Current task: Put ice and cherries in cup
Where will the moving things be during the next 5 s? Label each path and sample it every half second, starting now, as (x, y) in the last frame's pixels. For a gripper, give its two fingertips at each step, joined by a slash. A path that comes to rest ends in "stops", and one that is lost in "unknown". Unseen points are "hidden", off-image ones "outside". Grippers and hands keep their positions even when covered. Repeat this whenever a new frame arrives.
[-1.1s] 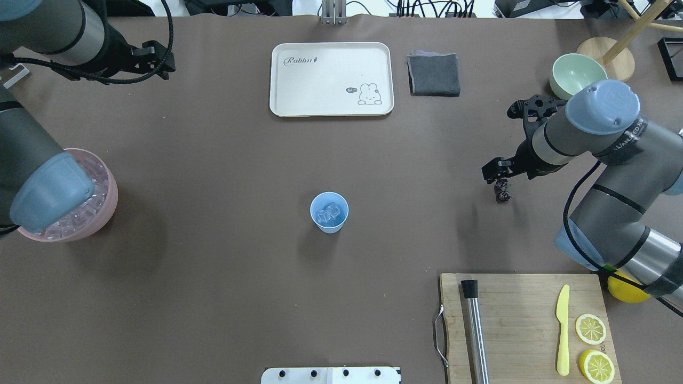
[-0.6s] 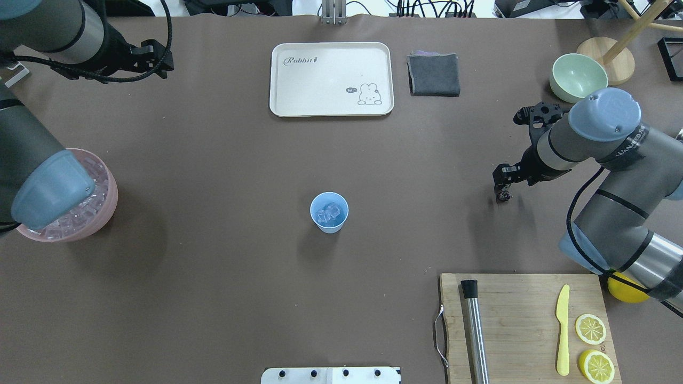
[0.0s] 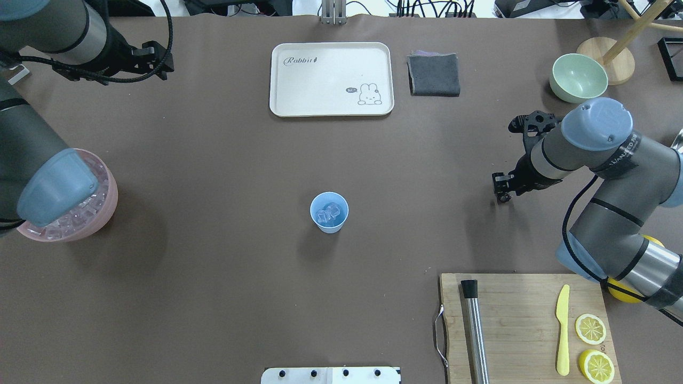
dark cherries: (503, 193) (502, 195) (464, 168) (421, 138) (365, 141) hidden hidden (327, 221) stops
robot's left gripper: (109, 79)/(163, 74) (111, 77)/(165, 73) (95, 68)/(150, 65) outside/(54, 67) outside outside outside outside outside outside outside
robot's right gripper: (497, 192)/(514, 191) (501, 193)/(502, 193) (483, 172)/(484, 172) (412, 132)/(413, 132) (346, 156)/(347, 156) (327, 196)/(327, 196) (320, 214)/(321, 213) (328, 196)/(358, 192) (418, 149)/(462, 146) (573, 109)/(616, 103) outside

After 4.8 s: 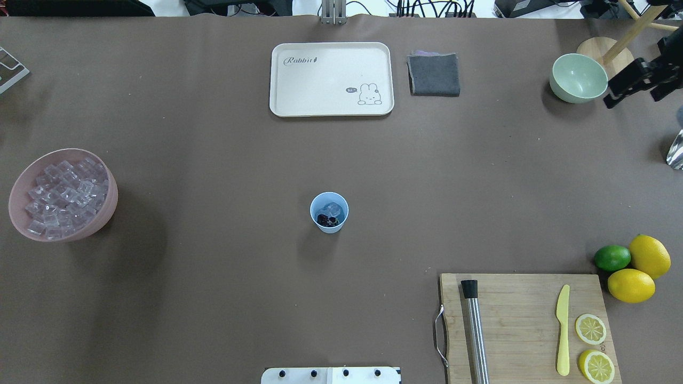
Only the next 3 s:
robot's right gripper: (661, 105)/outside outside outside outside stops

